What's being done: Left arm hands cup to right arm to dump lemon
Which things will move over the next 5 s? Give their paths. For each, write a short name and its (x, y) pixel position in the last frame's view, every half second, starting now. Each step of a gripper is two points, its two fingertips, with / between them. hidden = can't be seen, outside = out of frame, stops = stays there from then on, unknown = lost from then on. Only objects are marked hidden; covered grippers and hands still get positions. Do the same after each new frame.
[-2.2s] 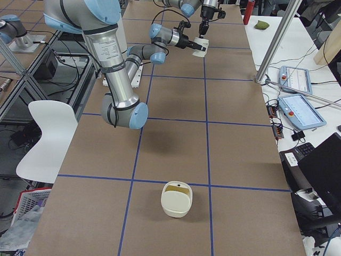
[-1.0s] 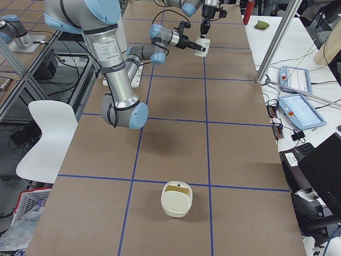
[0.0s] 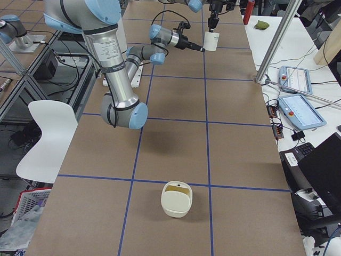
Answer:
white cup: (211, 42) (217, 35) (223, 28) (229, 22) (219, 21) (209, 21) (200, 22) (193, 24) (188, 27) stops
robot's left gripper: (212, 35)/(213, 35) (222, 29)/(223, 29) (226, 23)/(227, 23) (229, 17)/(229, 17) (221, 18)/(221, 18) (208, 14)/(208, 14) (200, 15)/(200, 15) (192, 20)/(192, 20) (188, 22)/(188, 22) stops
robot's right gripper: (198, 49)/(205, 51) (199, 49)/(206, 52) (207, 56)/(215, 58) (220, 69)/(229, 74) (230, 87)/(239, 95) (226, 98)/(234, 109) (222, 101)/(230, 113) stops

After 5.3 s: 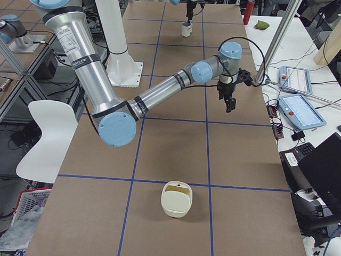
robot's left gripper: (188, 18)/(189, 23) (192, 8)/(192, 14) (194, 2)/(195, 7) outside/(196, 6) outside stops
robot's right gripper: (221, 100)/(228, 112) (220, 109)/(227, 123) (203, 137)/(208, 154) (187, 154)/(189, 172) (186, 156)/(187, 175) (186, 157)/(187, 176) (186, 158)/(187, 177) (185, 159)/(186, 178) (186, 159)/(187, 178) stops

